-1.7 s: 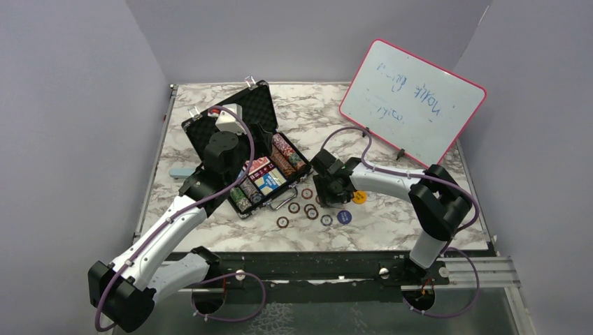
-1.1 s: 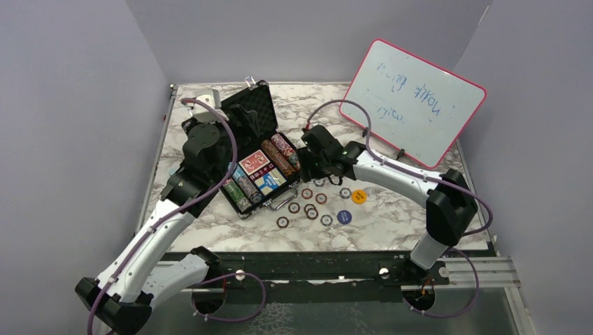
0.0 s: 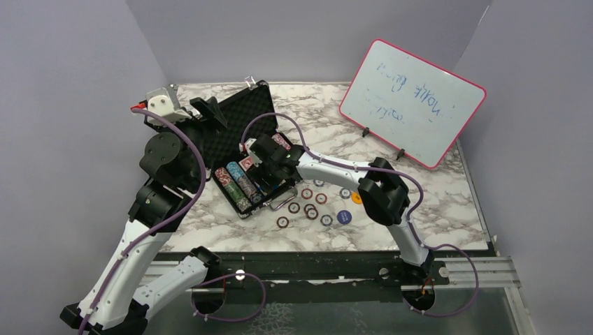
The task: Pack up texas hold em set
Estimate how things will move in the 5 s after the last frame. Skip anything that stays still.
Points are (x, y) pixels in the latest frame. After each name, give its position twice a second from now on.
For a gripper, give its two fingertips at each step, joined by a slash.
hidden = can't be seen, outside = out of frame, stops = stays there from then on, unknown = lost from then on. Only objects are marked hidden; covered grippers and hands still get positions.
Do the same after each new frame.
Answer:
robot's left gripper: (186, 106)/(214, 97) (190, 106)/(219, 98) (192, 103)/(222, 96) (211, 109)/(240, 103) (211, 112)/(240, 106) (211, 114)/(240, 108) (207, 110)/(236, 103) (182, 97)/(213, 88) (184, 97)/(215, 88) stops
robot's right gripper: (264, 189)/(274, 177) (263, 192)/(278, 176) (296, 163)/(317, 156) (354, 182)/(377, 187) (362, 189)/(383, 198) (364, 191)/(377, 198) (340, 170)/(354, 172) (263, 162)/(276, 158) (245, 160)/(258, 155) (241, 160)/(259, 151) (280, 164)/(299, 158)

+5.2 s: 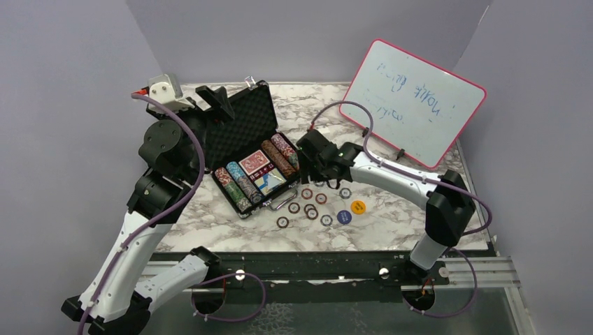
blue blind button: (345, 217) (345, 217) (339, 224) (337, 226) (336, 227) (337, 226) (334, 221) (305, 202) (276, 182) (270, 178) (270, 179)
robot's left gripper: (193, 96)/(223, 87) (208, 97)/(237, 90) (208, 97)/(238, 90) (208, 98)/(238, 91) (209, 99)/(238, 92) (211, 99)/(241, 92) (211, 99)/(240, 92) (206, 98)/(236, 91) (203, 97)/(234, 89) (203, 98)/(233, 90) (199, 100)/(230, 93)
robot's right gripper: (305, 178)/(325, 174) (338, 214)/(357, 214) (335, 215)/(352, 216) (335, 216)/(351, 216) (326, 217)/(346, 214) (328, 226)/(344, 223) (327, 219)/(339, 217) (276, 177)/(287, 174) (263, 176)/(275, 171) (263, 181)/(276, 175) (307, 168)/(327, 166)

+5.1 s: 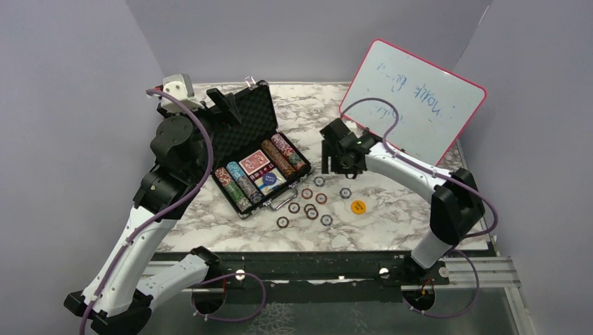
orange blind button: (359, 207) (358, 206) (353, 200) (348, 194) (292, 175) (256, 163) stops
robot's left gripper: (200, 101)/(231, 94) (207, 102)/(237, 96) (208, 102)/(238, 96) (210, 102)/(239, 96) (205, 97)/(236, 91) (200, 98)/(231, 91) (199, 98)/(230, 91) (198, 98)/(229, 91) (206, 99)/(237, 93) (215, 100)/(246, 95) (215, 100)/(246, 95)
robot's right gripper: (326, 171)/(348, 171) (349, 205)/(370, 206) (350, 203)/(363, 205) (344, 191)/(356, 192) (282, 166)/(293, 165) (250, 158)/(261, 155) (245, 160)/(260, 155) (258, 158)/(275, 153) (327, 169)/(345, 171) (336, 187)/(353, 189) (337, 190)/(350, 191)

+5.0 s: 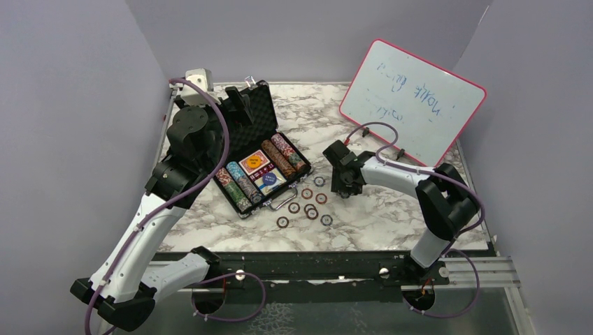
blue-white poker chip: (346, 193) (346, 193) (346, 193) (342, 192) (320, 166) (309, 156) (307, 155) (307, 155) hidden hidden hidden
robot's left gripper: (215, 100)/(246, 95) (220, 108)/(250, 104) (227, 114)/(256, 111) (247, 129)/(276, 131) (278, 154)/(298, 157) (293, 152)/(304, 152) (300, 153)/(304, 152) (304, 155)/(304, 155) (289, 164)/(289, 164) (264, 196)/(264, 196) (260, 195)/(260, 195)
robot's right gripper: (337, 190)/(350, 191) (337, 189)/(351, 190) (337, 191)/(356, 192) (338, 189)/(348, 190) (315, 160)/(324, 163) (304, 150)/(311, 156) (302, 151)/(308, 157) (300, 151)/(307, 159) (319, 143)/(332, 158) (321, 151)/(334, 165) (321, 152)/(334, 166)

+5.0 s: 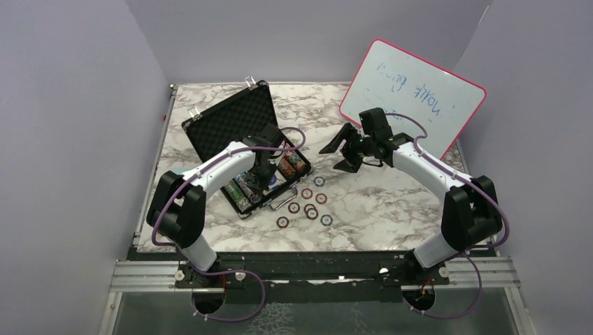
blue-white poker chip: (319, 181) (319, 181) (319, 181) (319, 181) (319, 181) (319, 181) (319, 181) (319, 181) (321, 180) (325, 181) (327, 202)
robot's left gripper: (259, 195)/(259, 195) (260, 197)/(260, 197) (257, 197)/(260, 198) (256, 197)/(256, 197) (252, 194)/(256, 196) (252, 182)/(262, 185) (256, 131)/(276, 134) (256, 130)/(279, 132) stops
robot's right gripper: (321, 152)/(334, 166) (321, 153)/(333, 167) (320, 151)/(332, 165) (320, 151)/(333, 165) (320, 152)/(333, 165) (321, 154)/(334, 165) (308, 179)/(326, 179) (314, 183)/(329, 181) (317, 180)/(326, 178) (321, 180)/(331, 178) (323, 201)/(332, 199)

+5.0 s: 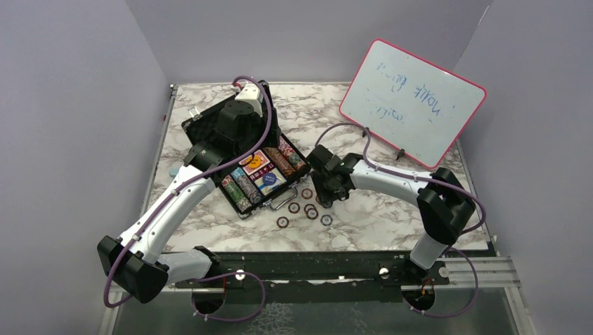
blue-white poker chip: (327, 203) (327, 216) (326, 218) (326, 218) (326, 218) (317, 192) (313, 147) (301, 148) hidden hidden hidden
blue-white poker chip: (326, 220) (326, 220) (326, 220) (326, 220) (326, 219) (317, 193) (313, 148) (301, 149) hidden hidden hidden
robot's left gripper: (257, 128)/(280, 130) (258, 131)/(280, 132) (258, 133)/(280, 134) (258, 133)/(280, 134) (258, 133)/(280, 134) (262, 144)/(283, 145) (284, 159)/(299, 159) (295, 149)/(303, 149) (298, 148)/(298, 148) (280, 152)/(280, 152) (256, 196)/(256, 196)
robot's right gripper: (323, 201)/(332, 198) (323, 214)/(332, 210) (321, 218)/(333, 213) (320, 223)/(335, 215) (323, 219)/(331, 215) (314, 189)/(324, 186) (309, 145)/(318, 148) (297, 145)/(304, 150) (292, 144)/(303, 153) (321, 129)/(336, 143) (328, 137)/(343, 150)

